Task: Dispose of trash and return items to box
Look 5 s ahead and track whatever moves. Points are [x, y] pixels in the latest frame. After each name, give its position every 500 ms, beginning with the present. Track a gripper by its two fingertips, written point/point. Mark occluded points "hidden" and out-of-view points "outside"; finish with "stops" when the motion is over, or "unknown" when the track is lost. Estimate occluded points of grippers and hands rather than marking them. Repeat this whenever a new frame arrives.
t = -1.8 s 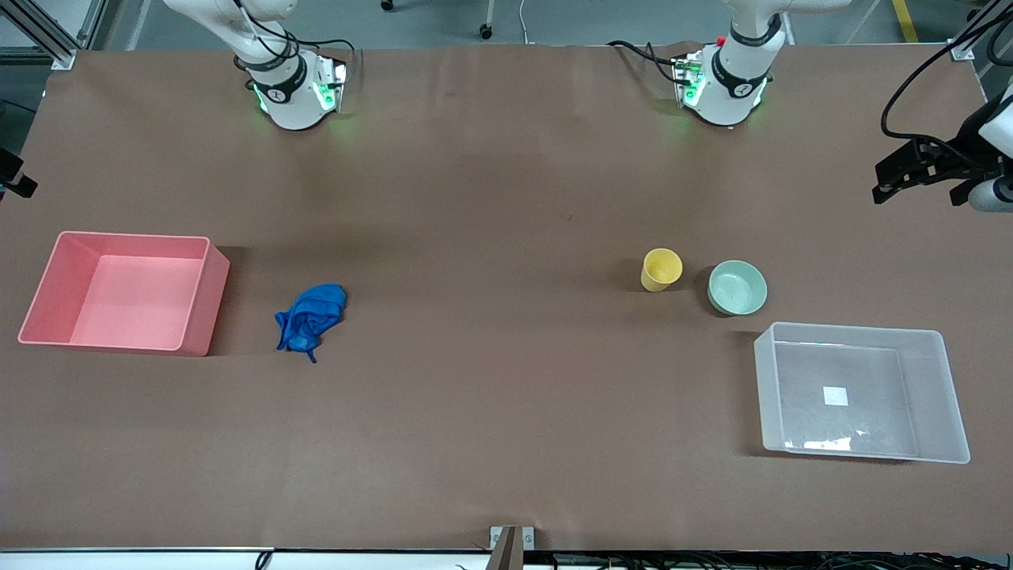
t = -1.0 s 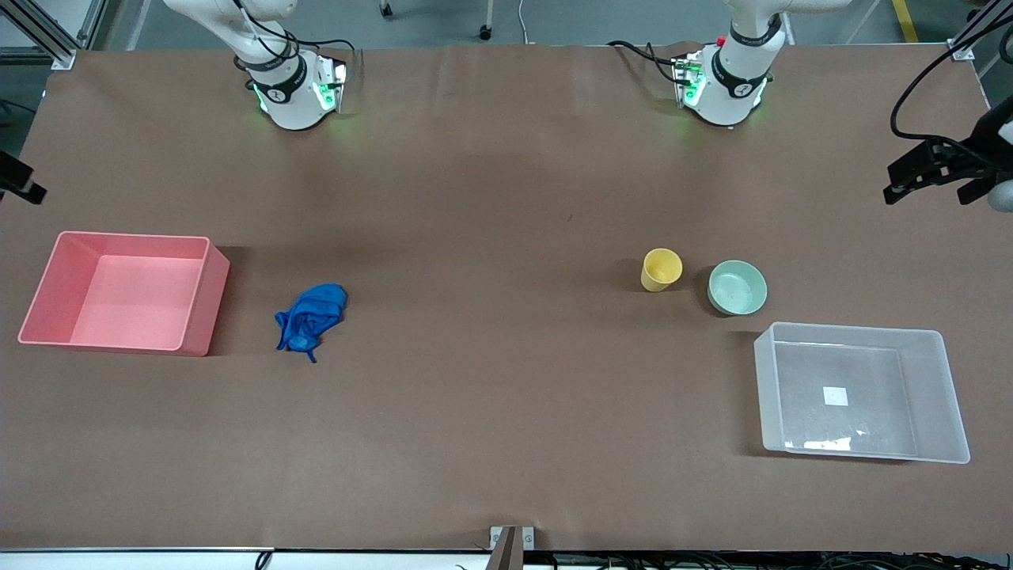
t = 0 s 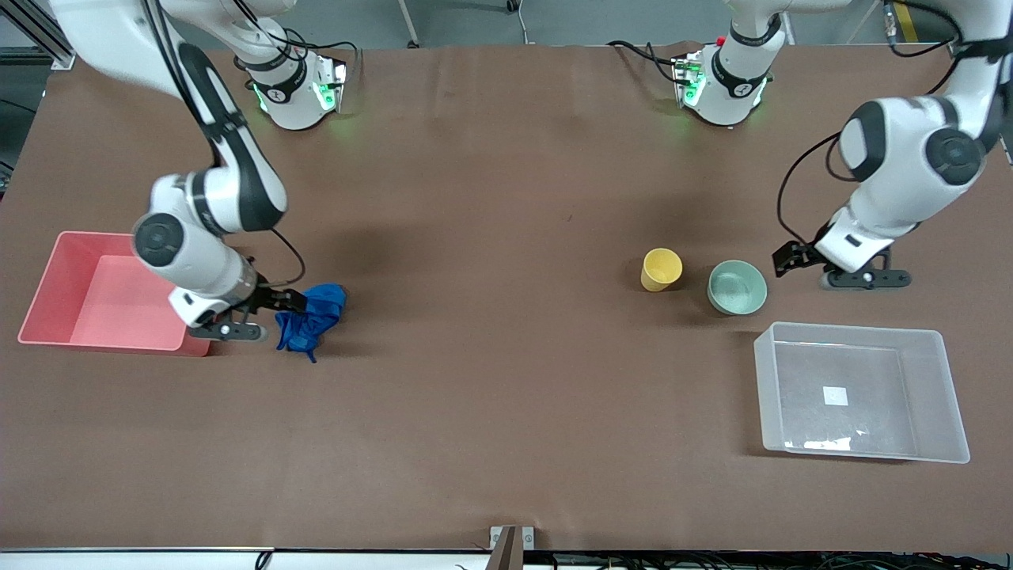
crumpled blue cloth: [312, 318] [313, 317] [310, 314] [284, 302] [213, 289] [142, 276] [169, 285] [172, 292] stops
mint green bowl: [736, 288] [736, 288] [737, 288] [748, 292] [790, 312] [832, 332] [828, 366] [813, 373] stops
robot's left gripper: [780, 273]/[824, 273] [755, 287]/[790, 287] [759, 288]/[769, 288] [761, 293]/[764, 293] [800, 273]/[802, 273] [861, 333]/[863, 333] [852, 370]/[854, 370] [835, 377]/[837, 377] [849, 389]/[874, 389] [866, 322]/[921, 322] [748, 257]/[798, 263]
robot's right gripper: [257, 310]/[300, 312] [283, 329]/[322, 330] [292, 327]/[316, 328] [260, 314]/[268, 315] [88, 289]/[96, 289] [125, 292]/[132, 292] [151, 297]/[167, 297] [109, 308]/[154, 306] outside/[36, 276] outside/[6, 234] outside/[6, 189]

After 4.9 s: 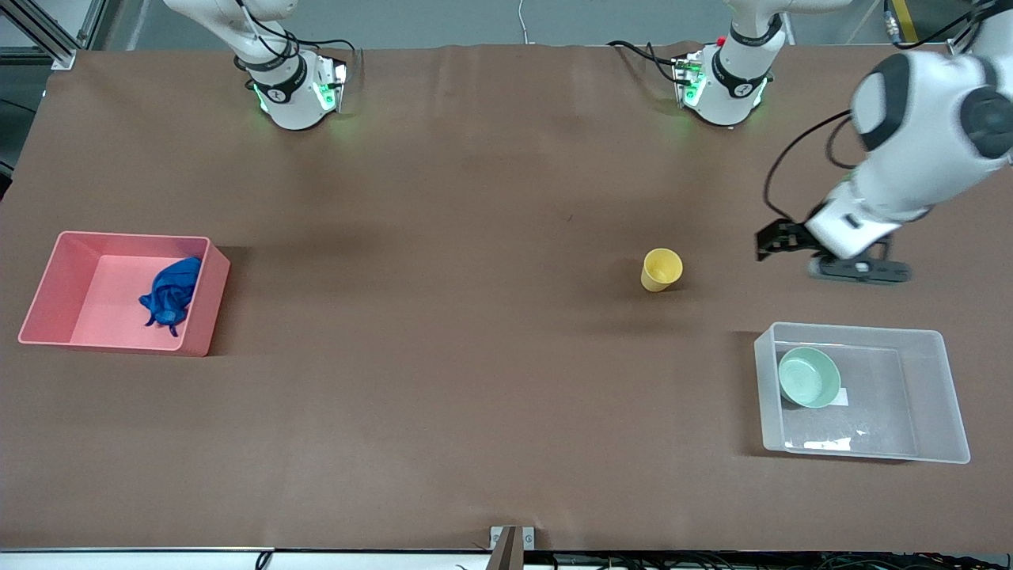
yellow cup: [660, 269] [660, 269] [674, 270] [688, 270] [712, 281] [787, 340] [830, 377] [816, 372] stops
robot's left gripper: [761, 257]/[811, 262] [680, 266]/[722, 273] [664, 265]/[695, 271] [676, 269]/[678, 269] [738, 285]/[740, 285] [866, 364]/[867, 364] [845, 381]/[846, 381] [824, 370]/[833, 371] [885, 369]/[933, 371] [933, 249]/[1000, 250] [897, 208]/[964, 209]
robot's right gripper: outside/[5, 188] outside/[12, 192] outside/[28, 193] stops

